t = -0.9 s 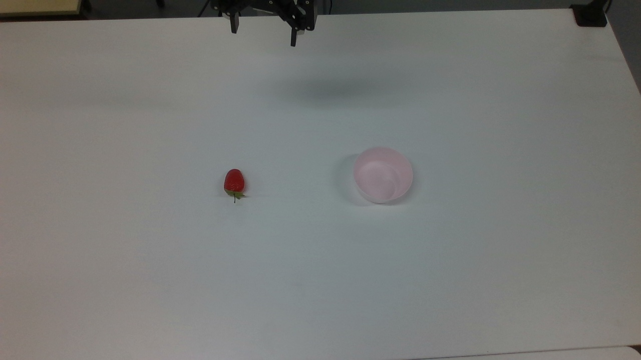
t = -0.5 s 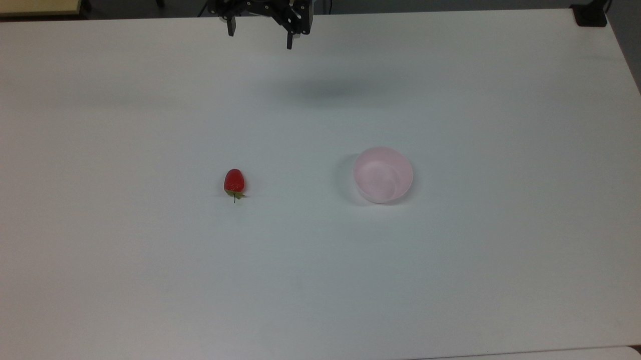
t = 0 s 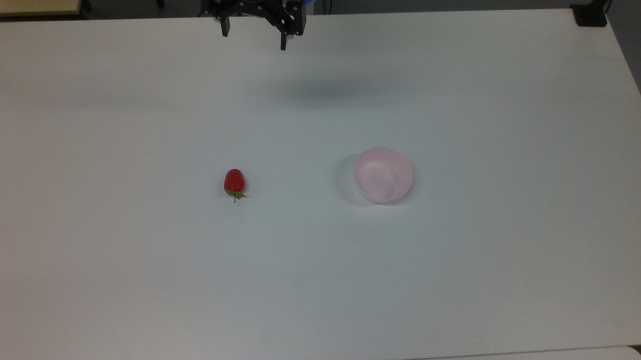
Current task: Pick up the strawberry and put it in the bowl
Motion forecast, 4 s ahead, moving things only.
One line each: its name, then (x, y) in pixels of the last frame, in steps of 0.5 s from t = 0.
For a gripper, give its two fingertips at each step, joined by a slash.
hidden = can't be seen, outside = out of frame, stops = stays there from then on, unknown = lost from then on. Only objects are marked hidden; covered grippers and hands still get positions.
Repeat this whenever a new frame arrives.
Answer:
red strawberry: (234, 184) (234, 184) (234, 184) (236, 184) (246, 184) (321, 171) (376, 165) (394, 173) (381, 174)
gripper: (229, 34)/(283, 47) (217, 85)/(269, 91) (205, 145)/(251, 149) (219, 181)/(254, 183) (229, 185)/(249, 186) (313, 174)/(335, 176) (364, 167)/(386, 168) (360, 162)/(406, 164) (287, 100)/(339, 108)

